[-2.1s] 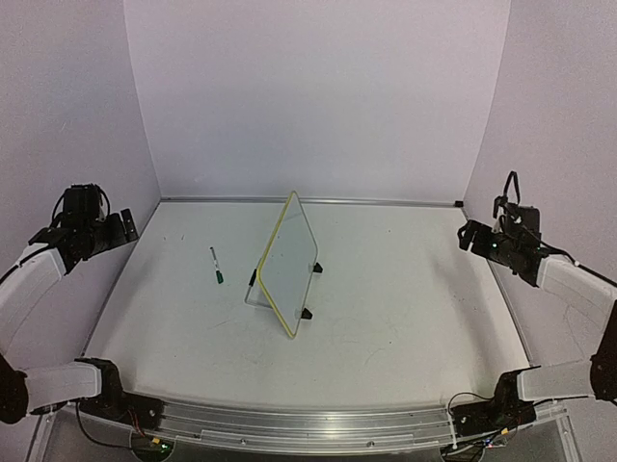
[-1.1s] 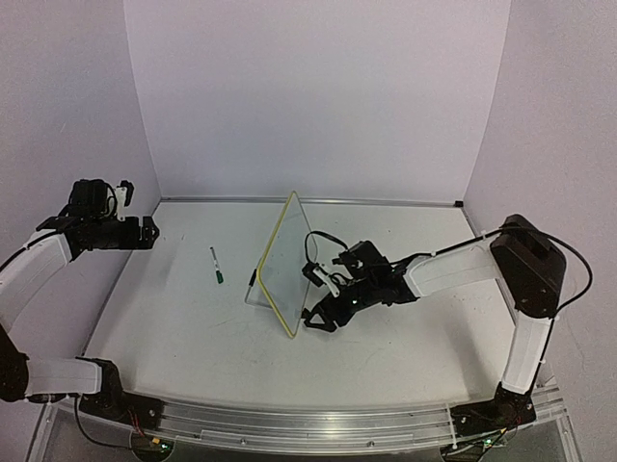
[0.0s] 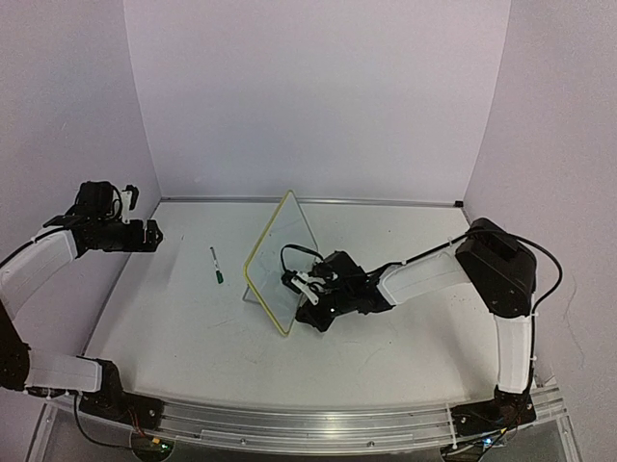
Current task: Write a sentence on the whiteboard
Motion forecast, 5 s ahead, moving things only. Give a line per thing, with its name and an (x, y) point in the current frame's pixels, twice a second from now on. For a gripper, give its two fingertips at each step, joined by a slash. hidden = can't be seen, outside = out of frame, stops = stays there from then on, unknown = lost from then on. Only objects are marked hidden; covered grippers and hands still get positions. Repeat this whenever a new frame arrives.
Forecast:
yellow-framed whiteboard: (284, 262) (303, 255) (330, 248) stops
white marker: (215, 263) (215, 263) (215, 263) (215, 263) (215, 263) (215, 263) (215, 263) (213, 268) (210, 273) (240, 283) (278, 309)
green marker cap: (219, 277) (219, 277) (219, 277) (219, 277) (219, 277) (219, 277) (218, 277) (211, 283) (205, 293) (226, 306) (256, 331)
left gripper: (156, 245)/(162, 236) (157, 245)/(163, 236) (158, 245)/(164, 236) (161, 245)/(167, 236) (168, 245)/(177, 239) (206, 267)/(218, 263) (210, 267)/(222, 265) (210, 270)/(217, 269) (208, 276)/(212, 273) (239, 288)/(240, 284) (277, 314)/(277, 309)
right gripper: (298, 319)/(300, 312) (297, 311)/(302, 305) (299, 296)/(307, 294) (304, 293)/(313, 291) (311, 299)/(323, 292) (362, 269)/(358, 256) (372, 262)/(366, 249) (378, 255)/(368, 240) (369, 250)/(350, 237) (337, 256)/(315, 247) (308, 289)/(292, 281)

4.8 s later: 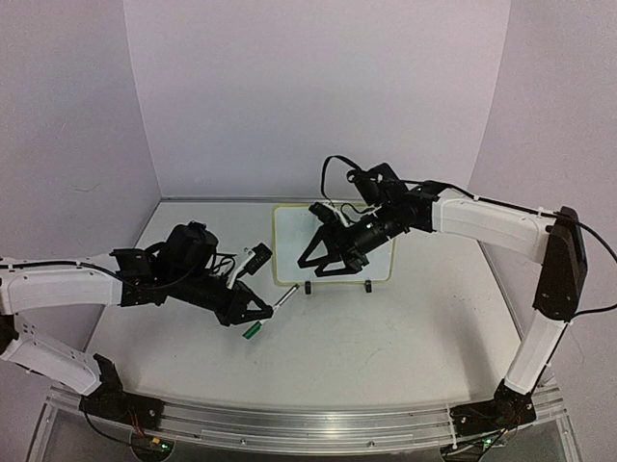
white marker: (274, 308) (284, 311) (289, 313) (292, 315) (313, 263) (320, 237) (319, 237) (315, 242) (312, 246) (311, 245) (329, 235)
green marker cap: (252, 330) (262, 331) (267, 334) (271, 336) (286, 276) (289, 243) (286, 243) (284, 248) (283, 250) (282, 249) (258, 235)
left gripper: (272, 314)/(272, 309) (283, 315)/(283, 310) (288, 318)/(287, 313) (291, 319)/(290, 312) (282, 274)/(281, 267) (289, 253)/(288, 244) (288, 247)/(287, 240) (286, 249)/(285, 244) (285, 252)/(284, 246) (283, 251)/(283, 246) (260, 238)/(259, 232)
right gripper: (316, 273)/(298, 263) (299, 308)/(286, 303) (296, 311)/(287, 307) (294, 312)/(289, 308) (313, 261)/(310, 256) (320, 235)/(318, 230) (318, 236)/(317, 231) (312, 244)/(311, 240) (306, 248)/(305, 242) (303, 247)/(302, 242) (325, 237)/(324, 232)

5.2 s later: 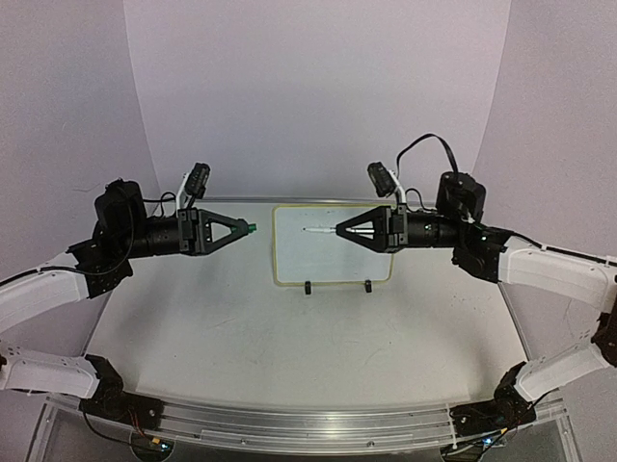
white marker: (338, 230) (351, 239) (359, 251) (355, 260) (354, 260) (352, 259) (346, 259) (343, 258) (341, 258) (336, 255) (331, 244)
green marker cap: (247, 229) (244, 271) (242, 316) (245, 320) (248, 325) (231, 343) (236, 343) stops
left gripper: (249, 231)/(248, 225) (247, 273)/(246, 268) (246, 318)/(246, 314) (249, 321)/(249, 318) (242, 320)/(255, 314) (239, 313)/(254, 307) (257, 250)/(268, 244) (267, 236)/(274, 231) (274, 234)/(277, 230) (279, 235)/(280, 230) (285, 235)/(286, 230)
right gripper: (336, 232)/(335, 227) (347, 241)/(346, 236) (354, 253)/(353, 249) (350, 261)/(349, 257) (348, 261)/(348, 257) (347, 260)/(346, 256) (342, 260)/(341, 256) (339, 259)/(338, 255) (337, 259)/(336, 255) (332, 256)/(332, 252) (327, 245)/(327, 241)

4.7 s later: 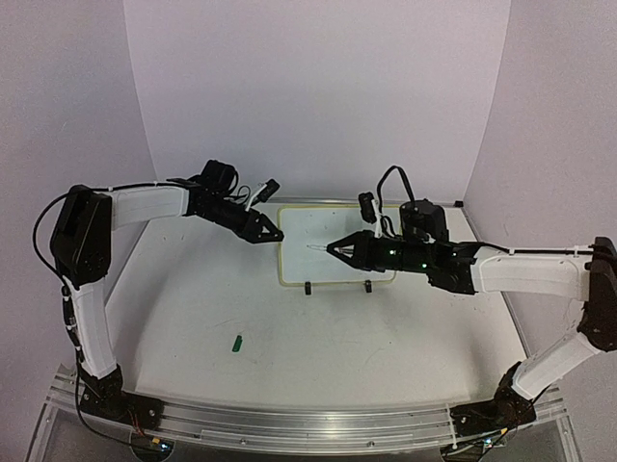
white marker: (331, 249) (332, 240) (331, 238) (330, 238) (331, 241) (332, 243) (333, 243) (334, 242) (330, 227) (316, 226) (316, 228)
left gripper: (281, 239)/(282, 234) (287, 231)/(288, 226) (287, 234)/(288, 229) (282, 240)/(283, 235) (282, 246)/(282, 241) (287, 247)/(287, 242) (292, 248)/(293, 244) (294, 254)/(294, 249) (291, 253)/(292, 248) (287, 243)/(288, 239) (285, 243)/(286, 238)
right gripper: (327, 250)/(327, 246) (327, 241)/(327, 237) (327, 239)/(327, 235) (326, 239)/(326, 235) (328, 243)/(328, 238) (328, 244)/(328, 240) (329, 244)/(329, 240) (330, 244)/(330, 239) (327, 228)/(327, 224) (312, 228)/(312, 223) (313, 230)/(313, 225)

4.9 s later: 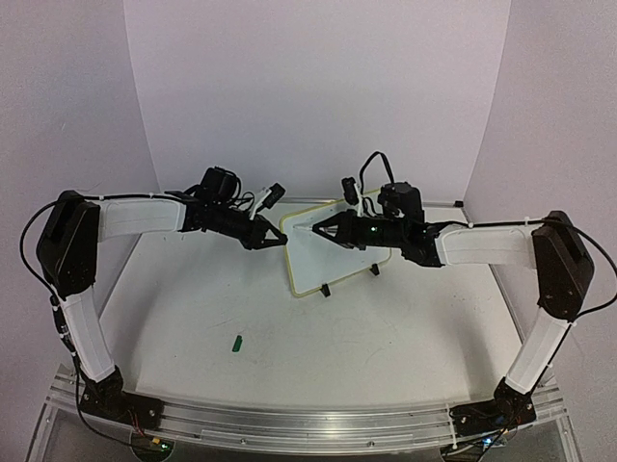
right gripper: (312, 230)/(312, 225) (314, 228)/(314, 224) (310, 229)/(310, 226) (308, 233)/(308, 229) (311, 239)/(311, 235) (318, 232)/(318, 229) (319, 230)/(319, 226) (318, 233)/(318, 229) stops

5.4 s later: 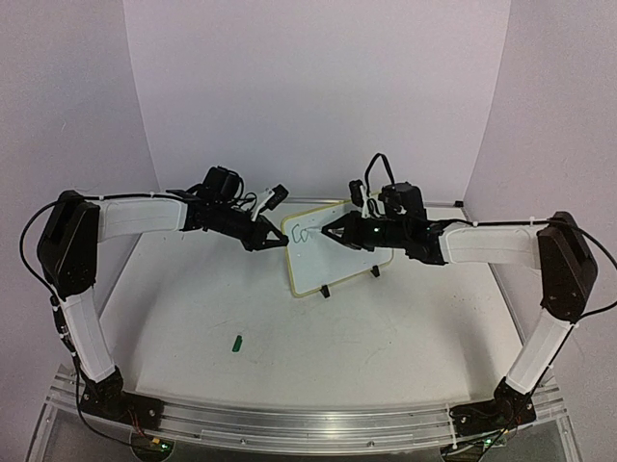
white marker: (325, 229) (331, 223) (331, 226) (329, 226) (330, 230) (332, 234) (333, 234) (334, 230) (336, 225) (337, 226) (338, 231)
right gripper: (321, 232)/(321, 227) (327, 226)/(327, 221) (327, 228)/(327, 224) (325, 228)/(325, 224) (326, 232)/(326, 228) (328, 236)/(328, 232) (329, 236)/(329, 233) (330, 232)/(330, 228) (332, 228)/(332, 223) (333, 228)/(333, 224) (335, 233)/(335, 229)

